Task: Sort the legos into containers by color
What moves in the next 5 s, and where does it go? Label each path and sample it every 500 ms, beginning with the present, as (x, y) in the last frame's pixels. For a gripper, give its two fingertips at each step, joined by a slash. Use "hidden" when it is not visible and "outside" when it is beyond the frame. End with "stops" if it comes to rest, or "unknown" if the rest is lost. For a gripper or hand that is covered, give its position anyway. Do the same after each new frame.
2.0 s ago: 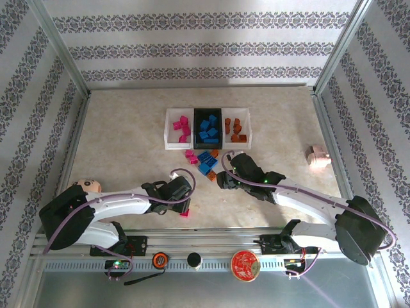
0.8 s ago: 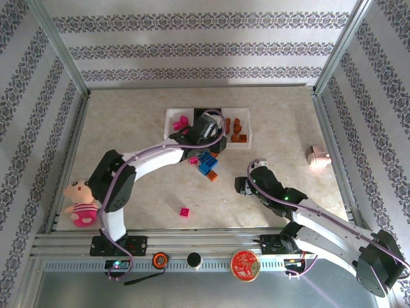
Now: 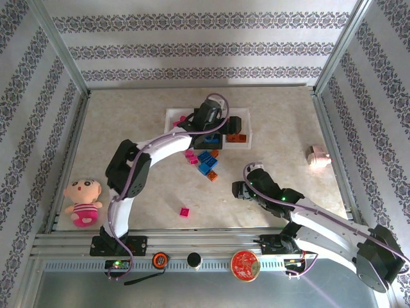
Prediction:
orange lego brick: (212, 175) hidden hidden hidden hidden hidden hidden hidden (232, 132) stops
robot's left gripper: (222, 121)/(238, 122) (192, 136)/(211, 138) (160, 164)/(180, 164) (152, 175)/(172, 174) (151, 178)/(172, 176) (152, 180)/(173, 179) (153, 181)/(173, 180) (161, 186)/(180, 187) (178, 200)/(194, 208) (178, 210)/(189, 216) (181, 207)/(187, 210)
robot's right gripper: (236, 185)/(251, 184) (212, 186)/(227, 181) (207, 181)/(220, 175) (210, 180)/(219, 175) (213, 181)/(219, 178) (229, 148)/(235, 147) (227, 124)/(238, 125) (227, 129)/(241, 131) (228, 148)/(243, 149) stops

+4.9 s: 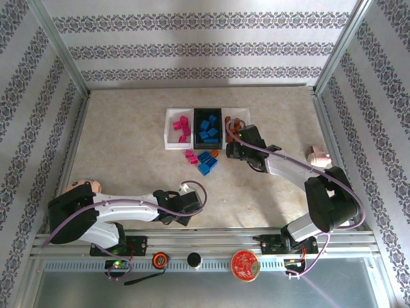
blue lego brick: (204, 169) (204, 169) (204, 169) (204, 169) (204, 169) hidden hidden hidden hidden hidden (202, 121)
robot's left gripper: (181, 210)/(187, 214) (172, 174)/(179, 175) (176, 137)/(182, 136) (174, 123)/(187, 120) (167, 128)/(185, 123) (156, 159)/(173, 153) (155, 163)/(172, 157) (155, 163)/(172, 157) (155, 165)/(172, 158) (156, 165)/(173, 159) (158, 168)/(174, 163)
robot's right gripper: (231, 149)/(245, 150) (234, 150)/(248, 152) (234, 155)/(249, 156) (229, 162)/(244, 162) (216, 169)/(232, 167) (199, 170)/(214, 168) (195, 174)/(206, 171) (198, 172)/(205, 170) (206, 155)/(212, 154) (202, 129)/(209, 129) (199, 127)/(214, 126)

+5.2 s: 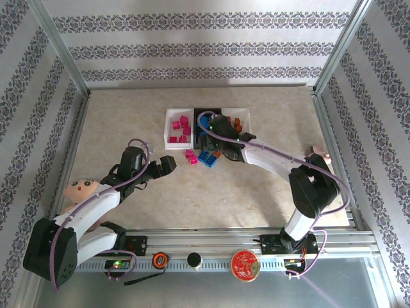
blue lego brick: (211, 161) hidden hidden hidden (227, 170) (227, 170) hidden hidden hidden hidden hidden
blue lego brick: (204, 157) (209, 160) (214, 163) (219, 166) stops
robot's right gripper: (204, 141)/(220, 140) (206, 154)/(224, 155) (208, 156)/(224, 158) (224, 167)/(239, 169) (230, 163)/(244, 165) (241, 172)/(255, 175) (227, 171)/(244, 172) (223, 171)/(238, 172) (227, 170)/(237, 171) (228, 168)/(243, 170) (229, 166)/(239, 170)

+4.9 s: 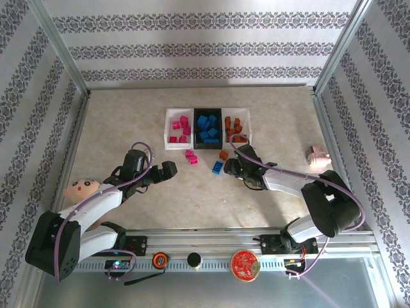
robot's left gripper: (159, 174)/(176, 169) (159, 174)/(176, 169) (159, 174)/(176, 169) (161, 176)/(178, 170) (166, 170)/(182, 165) (186, 167)/(202, 167) (188, 161)/(201, 161) (187, 164)/(194, 164) (171, 129)/(177, 128) (168, 127)/(182, 123) (165, 150)/(181, 147)
robot's right gripper: (229, 167)/(241, 171) (232, 166)/(238, 168) (233, 163)/(239, 165) (210, 139)/(216, 140) (201, 126)/(215, 128) (214, 140)/(229, 143) (223, 146)/(238, 149) (227, 149)/(241, 153) (228, 153)/(242, 156) (228, 155)/(243, 158) (226, 159)/(241, 162)

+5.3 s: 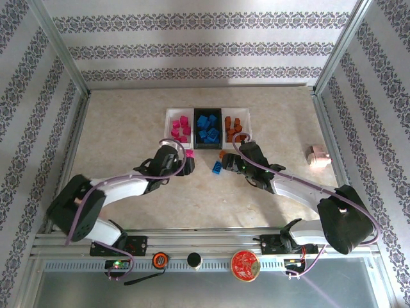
blue lego brick: (218, 167) (218, 167) (218, 167) (218, 167) (218, 167) (218, 167) hidden hidden hidden hidden (213, 134)
pink lego brick: (189, 153) hidden hidden hidden hidden (180, 135) stops
robot's left gripper: (174, 161)/(191, 161) (182, 155)/(196, 157) (187, 153)/(192, 154) (178, 137)/(184, 137) (176, 122)/(182, 122) (170, 124)/(187, 121) (158, 154)/(177, 150) (153, 159)/(172, 154) (151, 166)/(169, 162) stops
robot's right gripper: (226, 159)/(241, 163) (225, 157)/(241, 161) (226, 157)/(241, 160) (227, 157)/(242, 161) (229, 159)/(245, 162) (223, 166)/(240, 169) (214, 166)/(230, 168) (213, 166)/(223, 167) (212, 160)/(218, 160) (207, 121)/(213, 122) (205, 120)/(220, 121)

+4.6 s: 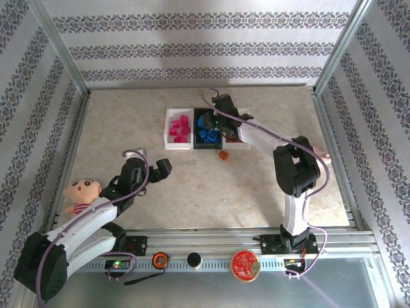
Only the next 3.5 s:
orange lego brick: (224, 155) (224, 155) hidden hidden hidden hidden (238, 121) (238, 121)
robot's left gripper: (149, 168)/(168, 163) (149, 169)/(167, 163) (148, 169)/(166, 164) (148, 170)/(167, 164) (146, 169)/(165, 163) (136, 157)/(155, 150) (113, 145)/(136, 140) (119, 148)/(141, 147)
robot's right gripper: (207, 120)/(213, 120) (207, 121)/(222, 123) (213, 154)/(230, 153) (218, 157)/(232, 158) (220, 159)/(226, 159) (225, 124)/(238, 125) (238, 116)/(260, 120) (278, 132)/(301, 138)

